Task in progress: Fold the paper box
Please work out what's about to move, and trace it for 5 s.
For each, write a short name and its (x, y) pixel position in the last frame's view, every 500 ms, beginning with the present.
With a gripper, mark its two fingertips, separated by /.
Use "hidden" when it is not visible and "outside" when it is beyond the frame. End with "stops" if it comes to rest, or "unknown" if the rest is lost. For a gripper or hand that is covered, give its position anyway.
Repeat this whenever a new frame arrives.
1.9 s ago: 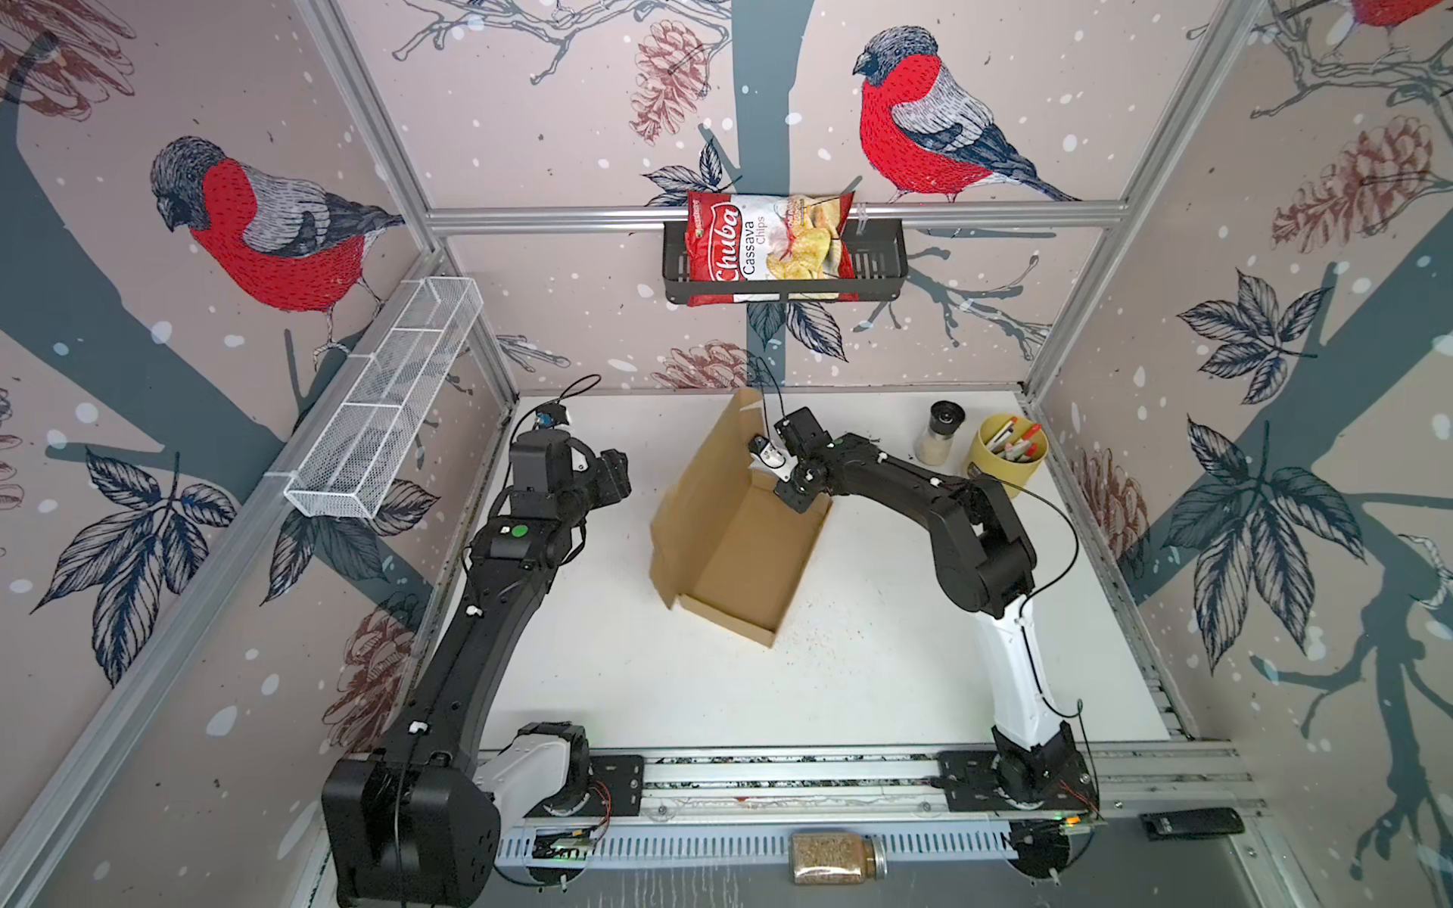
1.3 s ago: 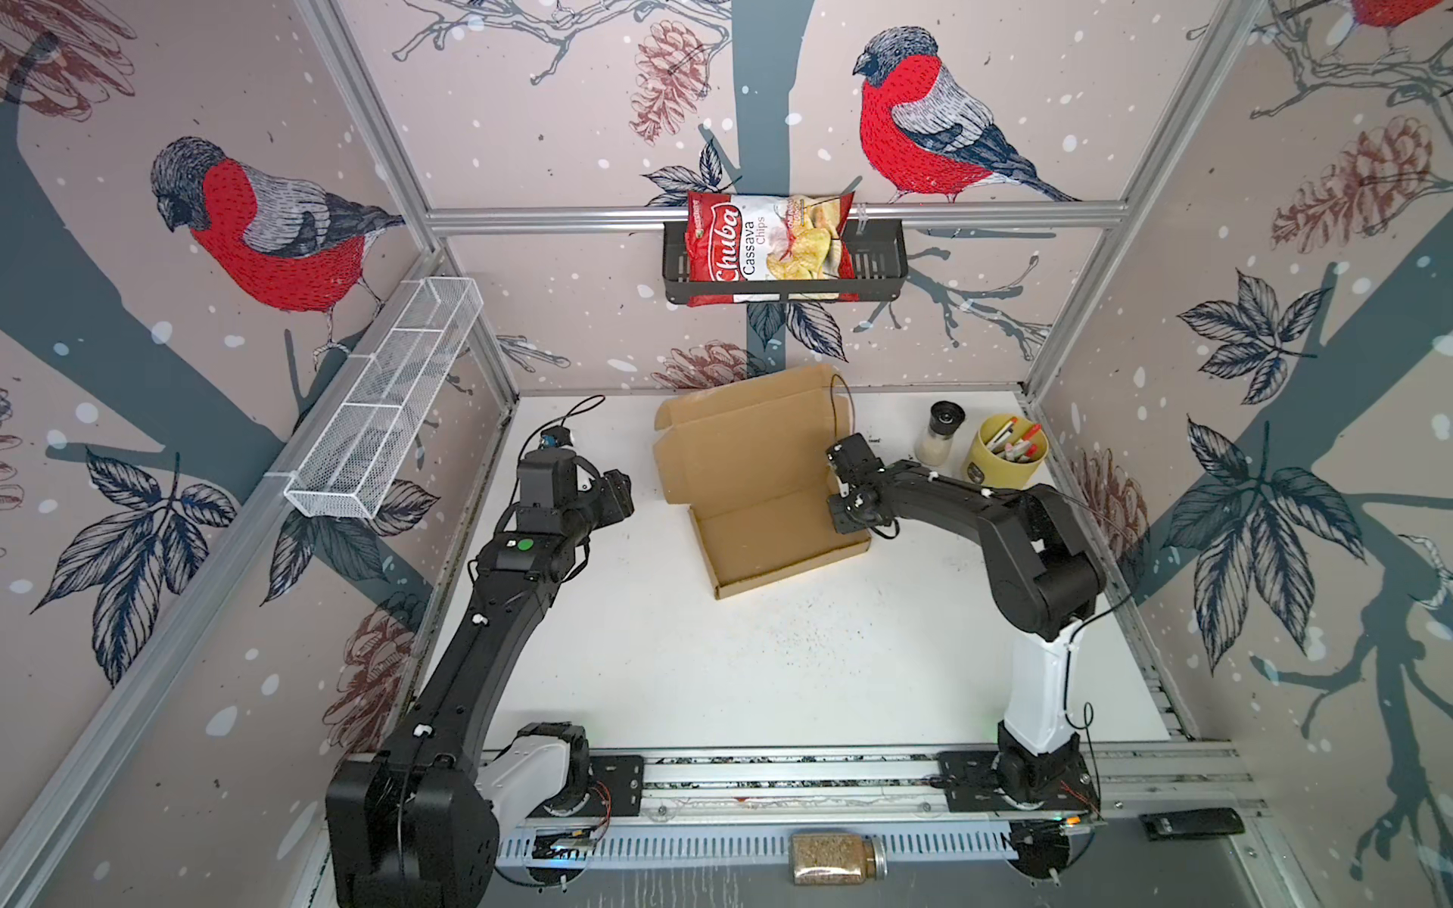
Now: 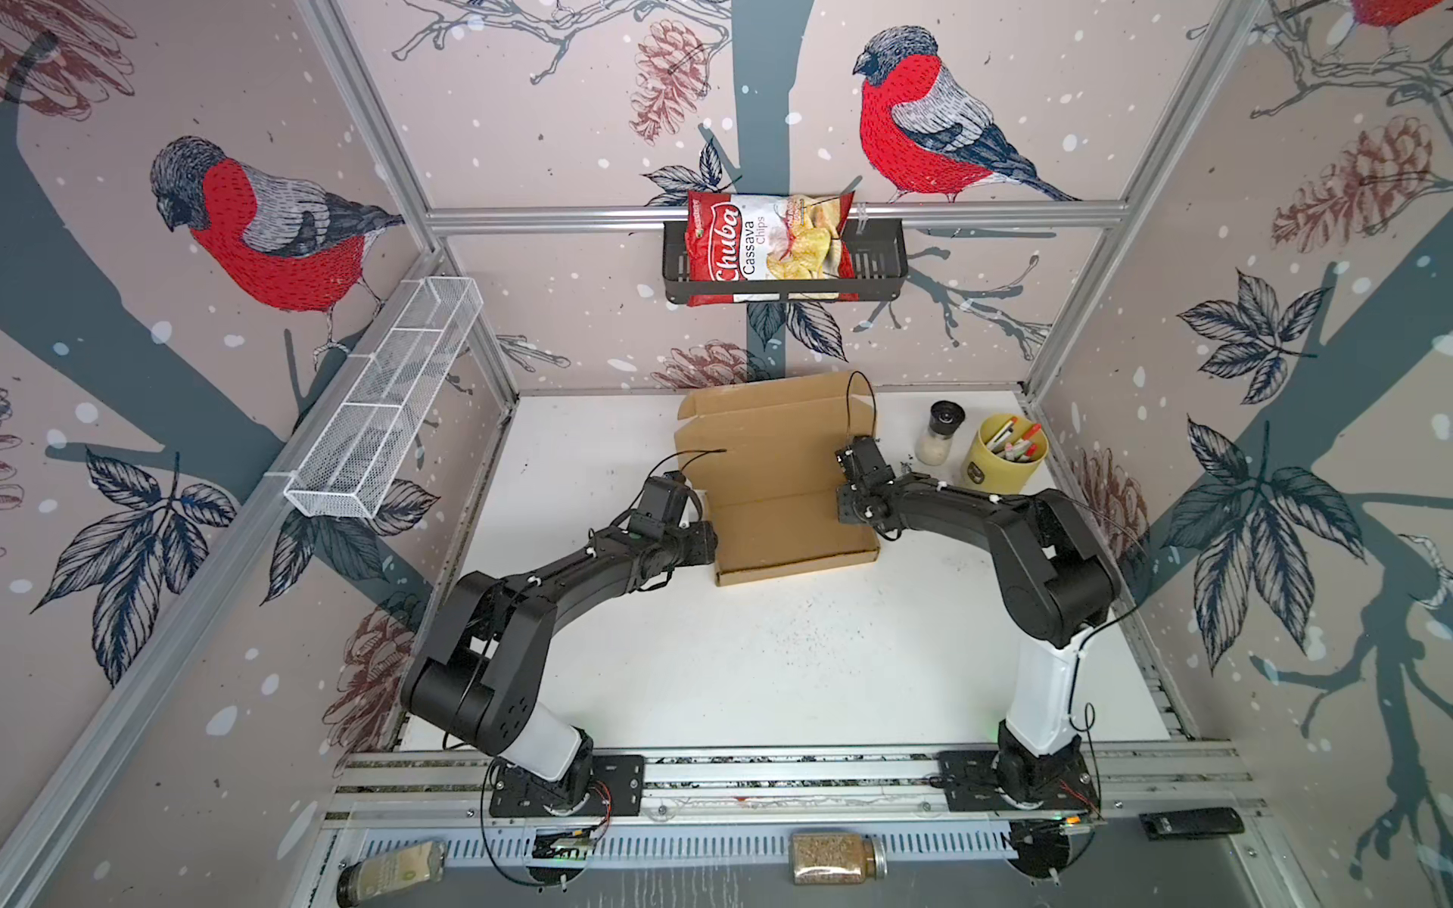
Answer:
robot's left gripper: (687, 542)/(716, 540) (691, 539)/(714, 537) (695, 539)/(717, 538) (686, 521)/(721, 520) (604, 485)/(661, 477) (612, 459)/(663, 457) (631, 434)/(677, 441) (665, 406)/(699, 422) (680, 396)/(705, 411) (696, 376)/(720, 390) (702, 374)/(719, 383)
robot's right gripper: (853, 502)/(867, 501) (851, 500)/(875, 499) (860, 523)/(870, 524) (834, 487)/(887, 489) (920, 451)/(974, 467) (908, 439)/(957, 444) (890, 441)/(937, 432) (903, 433)/(942, 422) (886, 414)/(917, 399) (879, 391)/(904, 379) (879, 385)/(893, 379)

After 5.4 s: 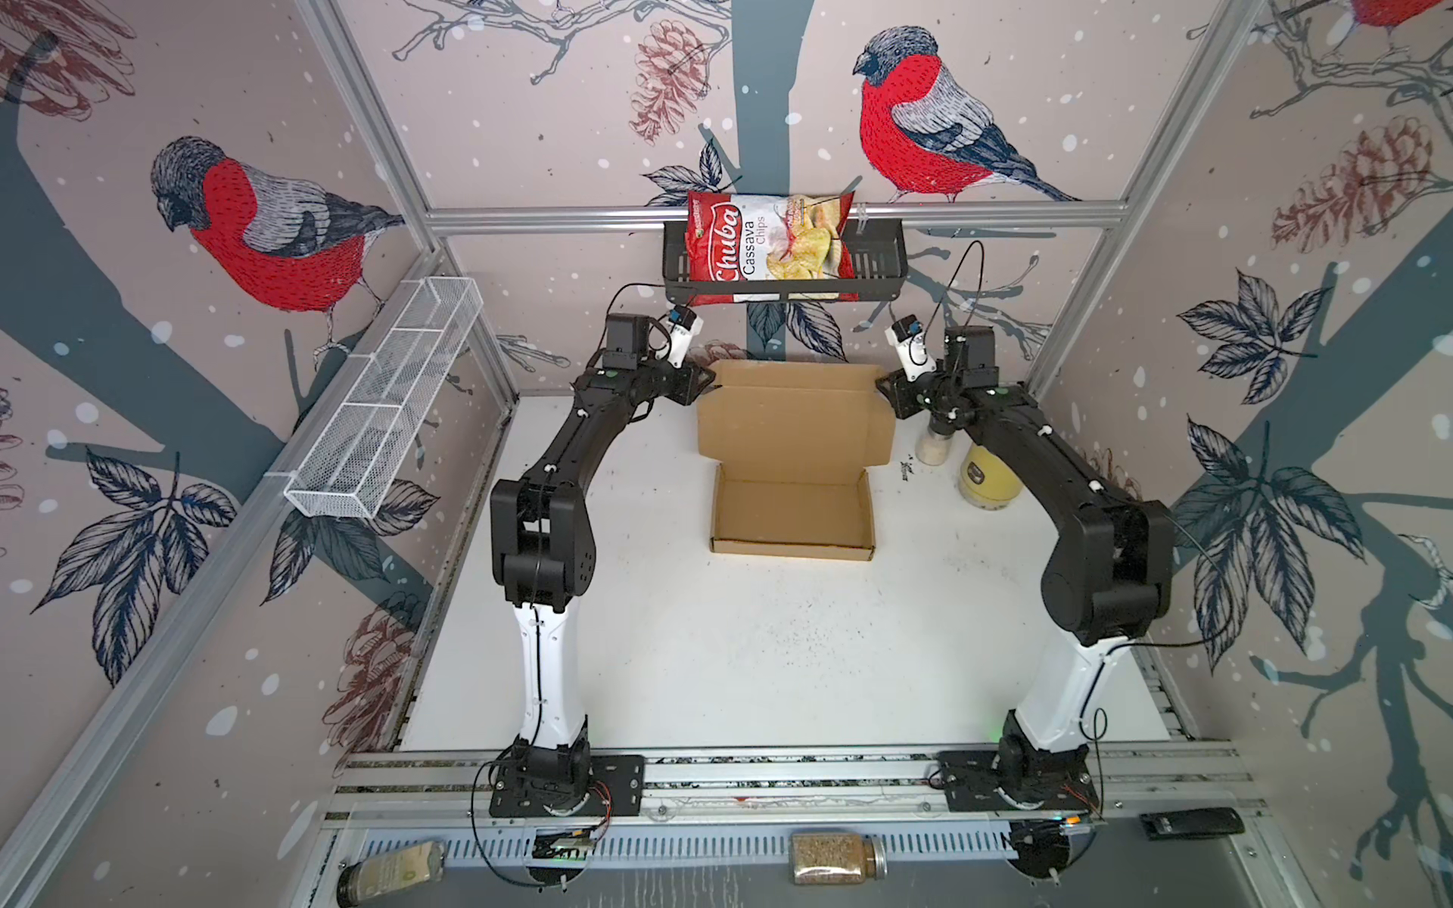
brown cardboard box: (795, 459) (790, 460) (781, 466) (776, 467) (768, 460) stops
robot's left gripper: (702, 369)/(715, 375) (712, 367)/(718, 370) (714, 374)/(717, 375) (708, 374)/(713, 374) (687, 369)/(709, 370) (632, 379)/(662, 387) (642, 397)/(671, 410) (660, 398)/(683, 411) (673, 400)/(690, 410) (684, 397)/(692, 402) (678, 387)/(696, 399)
robot's right gripper: (876, 383)/(886, 378) (872, 381)/(879, 378) (867, 390)/(870, 389) (864, 389)/(868, 388) (852, 389)/(857, 388) (838, 395)/(867, 377) (866, 423)/(902, 406) (851, 420)/(878, 407) (844, 417)/(864, 408) stops

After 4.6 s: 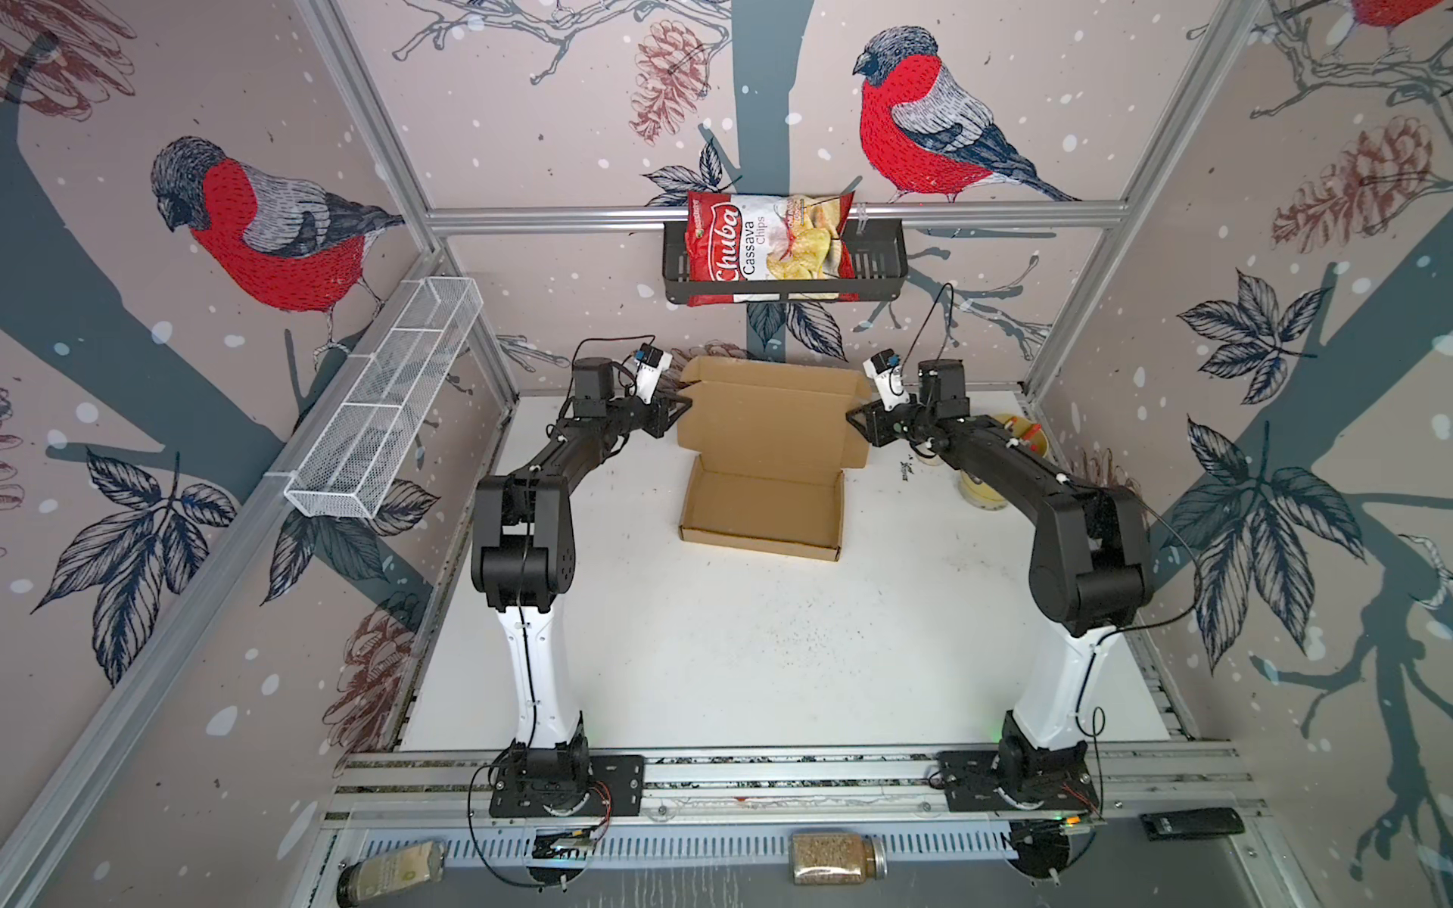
brown cardboard box: (770, 456) (770, 456) (770, 456) (765, 457) (763, 460) (759, 477) (762, 489) (763, 504) (764, 515) (767, 524) (769, 533)
robot's left gripper: (684, 397)/(692, 401) (681, 387)/(699, 399) (697, 391)/(702, 395) (698, 400)/(699, 401) (696, 403)/(698, 404) (688, 423)/(690, 424) (683, 444)/(685, 445) (686, 456)/(688, 457) (689, 465)/(691, 466) (693, 473)/(695, 474) (695, 492)/(697, 493)
robot's right gripper: (846, 416)/(860, 410) (846, 417)/(859, 412) (846, 415)/(857, 411) (842, 423)/(847, 421) (843, 425)/(846, 424) (836, 440)/(840, 439) (835, 438)/(839, 437) (839, 459)/(843, 459) (841, 474)/(847, 474) (846, 481)/(850, 481) (847, 494)/(851, 494)

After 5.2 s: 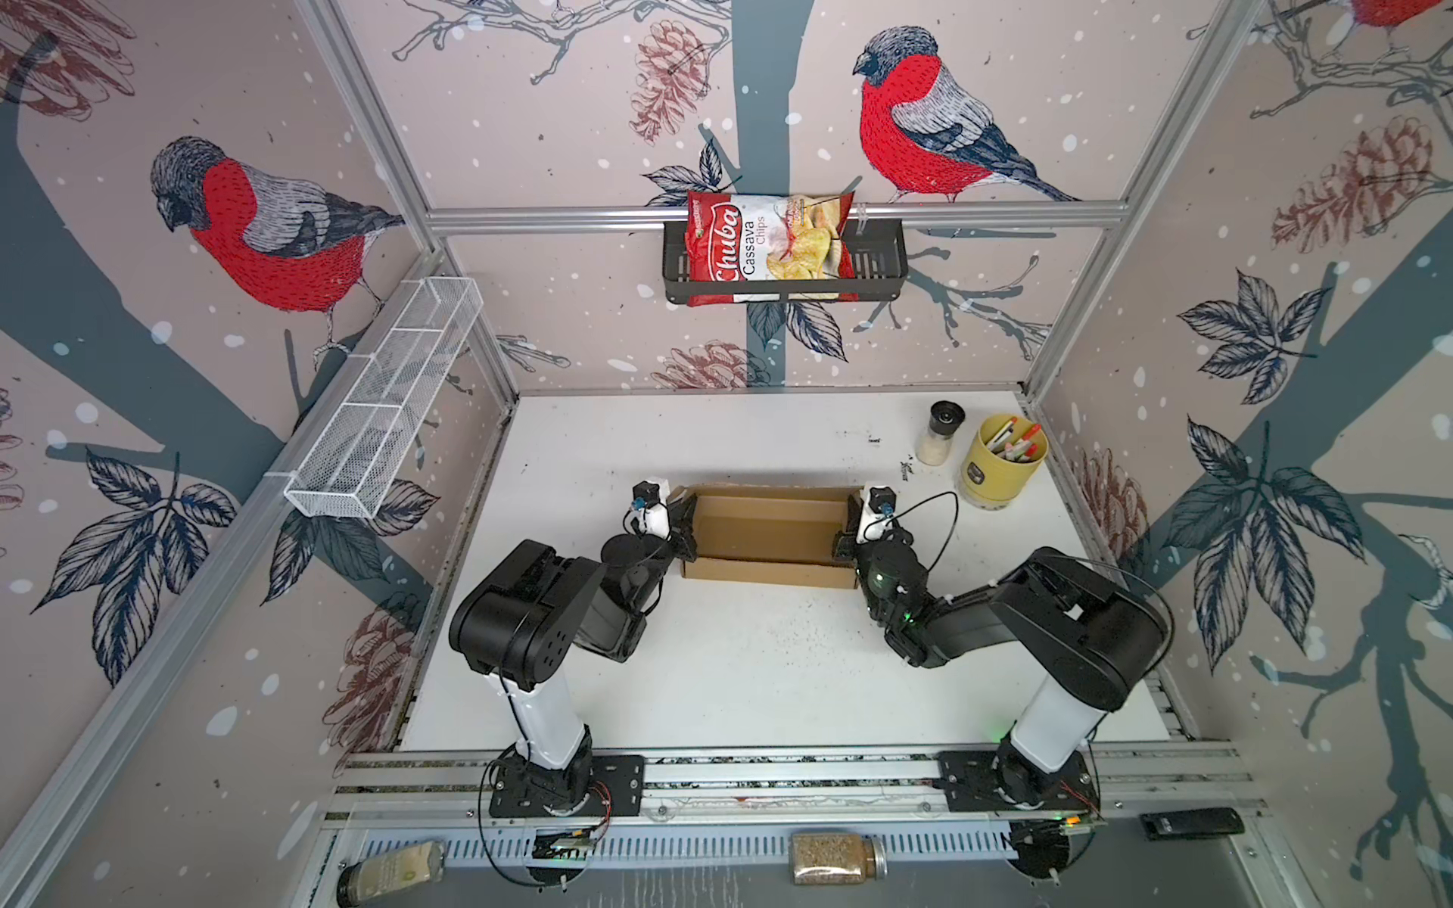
robot's left gripper: (695, 497)/(697, 498) (697, 520)/(698, 521) (699, 531)/(701, 531) (701, 532)/(703, 532) (701, 531)/(703, 531) (703, 531)/(705, 532) (702, 538)/(707, 540) (696, 542)/(713, 550) (683, 553)/(702, 561) (655, 551)/(672, 549) (597, 518)/(626, 504)
robot's right gripper: (848, 498)/(852, 498) (838, 506)/(856, 503) (829, 521)/(861, 511) (832, 548)/(865, 537) (845, 555)/(876, 550) (859, 533)/(889, 535) (851, 537)/(879, 547) (846, 559)/(872, 572) stops

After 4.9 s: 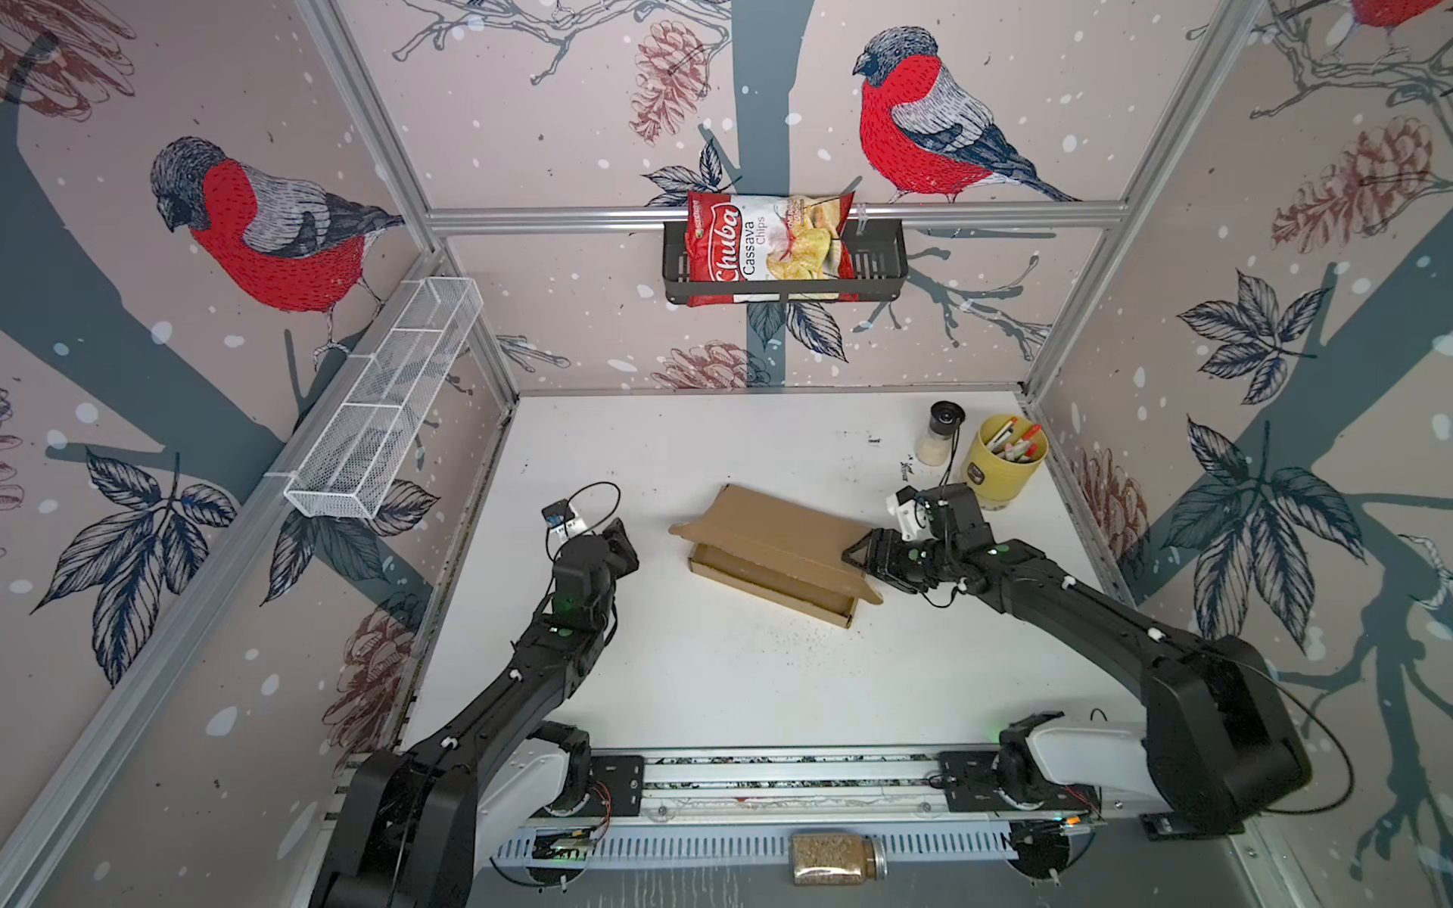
robot's left gripper: (596, 531)/(620, 520) (657, 465)/(690, 456) (694, 501)/(720, 497) (706, 519)/(722, 516) (709, 527)/(721, 526) (708, 529)/(724, 528) (706, 513)/(730, 510) (720, 520)/(738, 518) (703, 523)/(725, 521) (695, 547)/(719, 544) (695, 545)/(720, 541)
robot's right gripper: (844, 555)/(867, 568) (841, 558)/(865, 569) (841, 561)/(865, 572) (842, 566)/(863, 575) (842, 570)/(861, 579) (841, 570)/(860, 579) (841, 570)/(860, 578) (842, 570)/(862, 578) (847, 565)/(869, 573) (855, 567)/(881, 577) (868, 575)/(897, 586)

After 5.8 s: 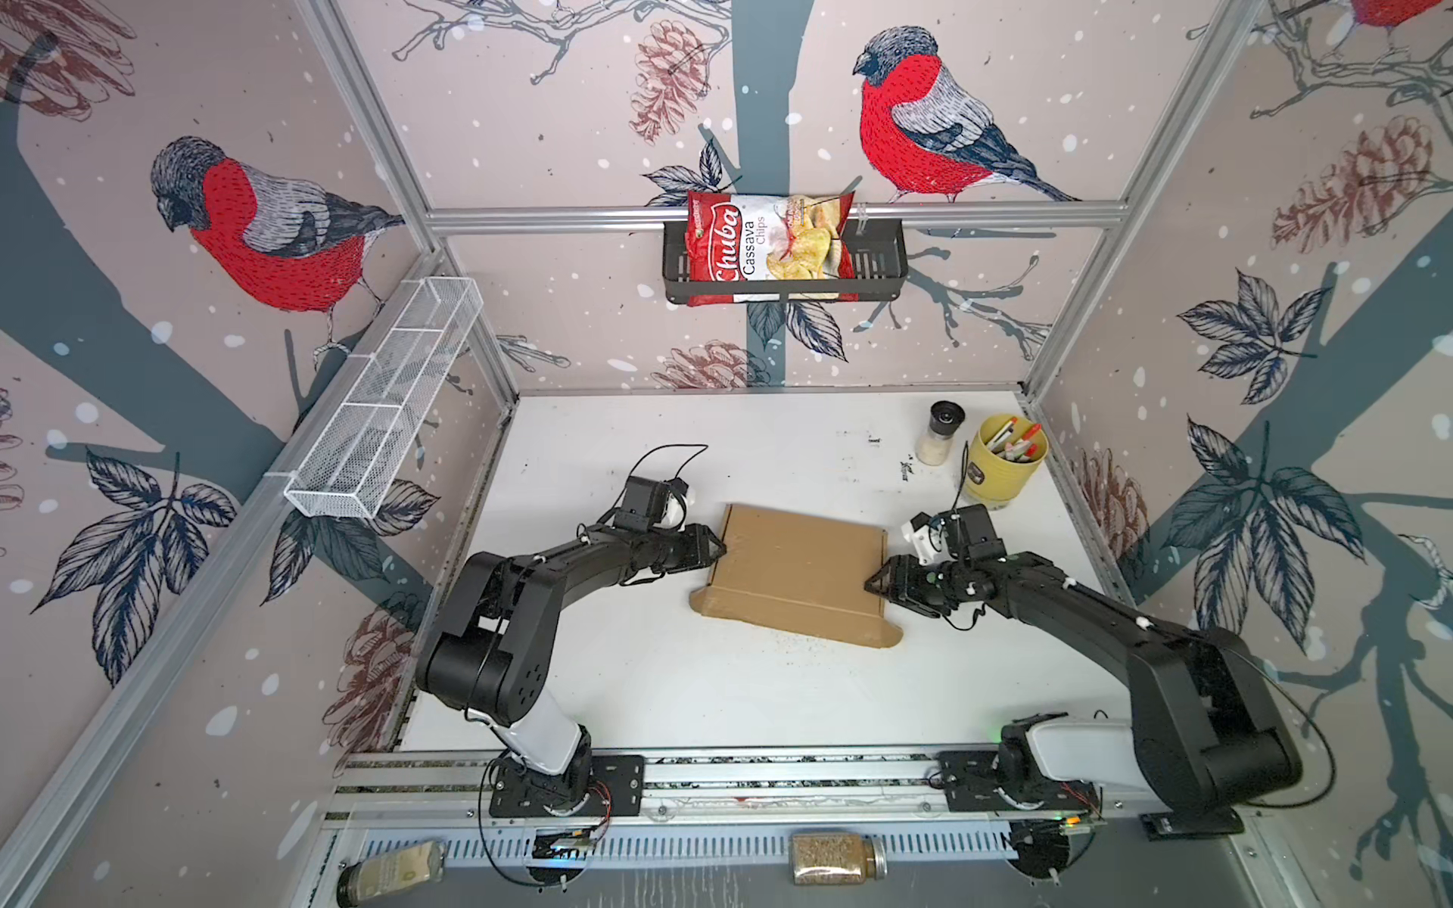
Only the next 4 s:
brown cardboard box: (799, 577) (799, 577) (793, 574) (780, 570) (769, 568) (762, 564) (760, 563) stops
robot's left gripper: (704, 554)/(724, 550) (701, 549)/(728, 543) (701, 542)/(727, 536) (690, 534)/(716, 527) (690, 539)/(705, 534) (687, 537)/(698, 533) (686, 537)/(697, 532) (671, 528)/(695, 516) (567, 478)/(617, 460)
robot's right gripper: (866, 586)/(890, 597) (868, 575)/(893, 587) (866, 575)/(889, 587) (842, 555)/(864, 566) (859, 559)/(882, 576) (836, 565)/(859, 581) (814, 560)/(831, 576) (817, 553)/(827, 567) (824, 539)/(831, 555)

